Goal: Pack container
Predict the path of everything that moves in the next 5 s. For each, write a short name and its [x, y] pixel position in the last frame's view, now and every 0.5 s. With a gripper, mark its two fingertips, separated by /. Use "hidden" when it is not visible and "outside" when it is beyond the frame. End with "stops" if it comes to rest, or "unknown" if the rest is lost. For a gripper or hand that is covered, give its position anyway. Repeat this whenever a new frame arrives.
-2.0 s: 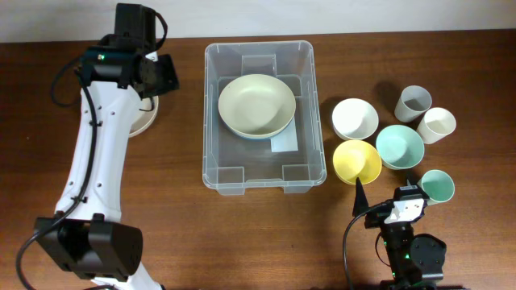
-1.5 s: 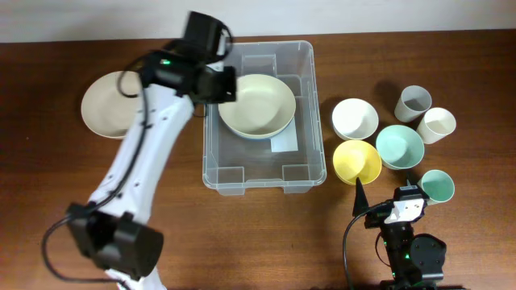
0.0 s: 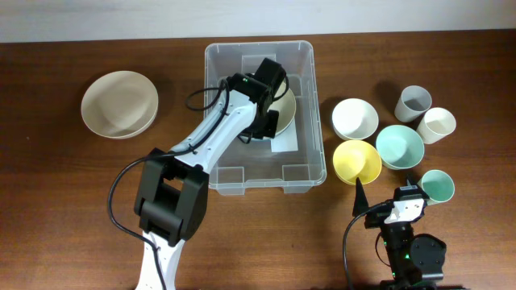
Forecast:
beige large bowl: [120, 105] [120, 105] [120, 105] [120, 105] [120, 105] [120, 105] [126, 111] [132, 102] [145, 51] [190, 70] [235, 89]
robot's left gripper: [259, 134]/[259, 134] [255, 124]/[255, 124] [167, 73]/[167, 73] [61, 118]/[78, 101] [84, 132]/[103, 110] [94, 149]/[113, 129] [105, 140]/[107, 138] [102, 136]/[102, 136] [125, 67]/[125, 67] [221, 93]/[221, 93] [226, 95]/[226, 95]

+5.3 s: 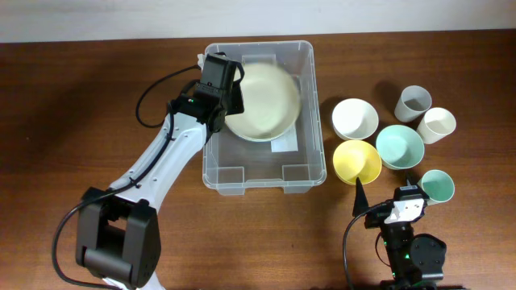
robot's left gripper: [217, 96]/[234, 93] [194, 85]/[214, 81] [76, 100]/[117, 77] [42, 121]/[81, 92] stops
robot's right gripper: [359, 179]/[401, 174] [359, 179]/[401, 174] [359, 179]/[401, 174] [359, 179]/[401, 174] [358, 173]/[404, 163] [387, 150]/[436, 151] [390, 126]/[438, 132] [430, 148]/[469, 175] [448, 170]/[472, 199] [438, 180]/[456, 199] [439, 183]/[452, 197]

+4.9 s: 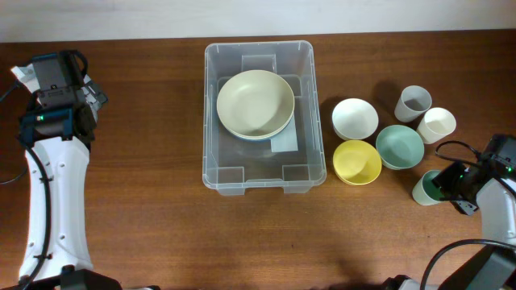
robot's right gripper: [439, 182]/[453, 198] [439, 183]/[452, 197] [439, 188]/[448, 198] [442, 194]/[442, 194] [449, 177]/[449, 177] [416, 119]/[416, 119] [444, 142]/[470, 161] [425, 171]/[447, 190] [442, 176]/[463, 199] [433, 180]/[450, 201] [429, 187]/[444, 204]

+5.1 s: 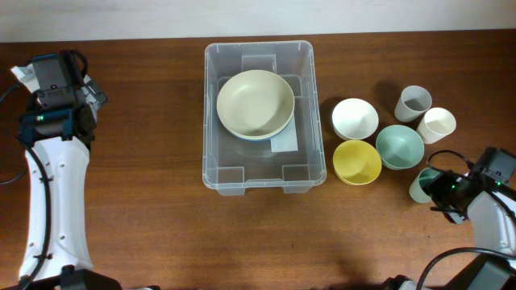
mint green cup: [431, 185] [429, 186] [438, 167] [438, 133] [316, 115] [256, 144] [245, 150] [234, 164] [237, 165] [241, 159] [238, 160]
robot's right gripper: [429, 188]/[443, 205] [431, 194]/[437, 201] [433, 201]/[433, 201] [441, 131]/[441, 131] [318, 110]/[318, 110] [265, 137]/[265, 137] [254, 140]/[254, 140] [244, 154]/[244, 154] [244, 157]/[247, 154] [241, 158]/[249, 152] [246, 148]/[256, 141]

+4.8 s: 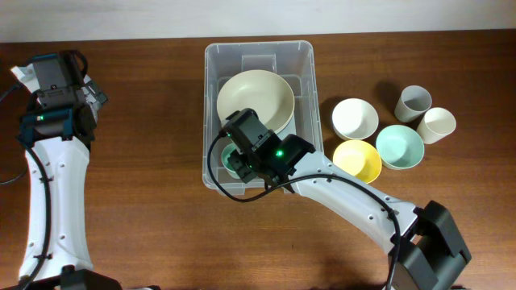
cream cup: [436, 126] [436, 126] [436, 126] [436, 126] [436, 126] [436, 126] [436, 127] [444, 135] [428, 122] [360, 105] [284, 133]
robot's right gripper: [239, 156]/[249, 149] [324, 89]/[340, 88] [458, 91]/[475, 103] [444, 107]/[459, 118] [444, 116]/[458, 128] [436, 126]/[450, 137] [436, 130]/[446, 138] [442, 145]/[442, 145] [458, 127]/[458, 127] [331, 100]/[331, 100] [254, 128]/[254, 128]

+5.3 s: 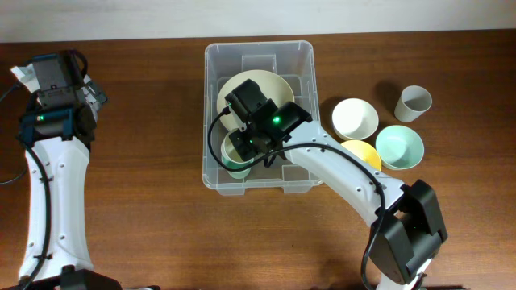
gray cup: [413, 104] [413, 104] [413, 104] [413, 104] [413, 104] [413, 104] [413, 103] [413, 101] [422, 86] [398, 68] [343, 67]
robot's right gripper: [247, 139]/[247, 139] [249, 141]/[249, 141] [241, 144]/[258, 133] [291, 80]/[312, 76] [419, 57]/[440, 67] [425, 84]/[444, 96] [416, 97]/[434, 109] [420, 109]/[421, 109] [427, 103]/[427, 103] [425, 65]/[425, 65] [305, 93]/[305, 93]

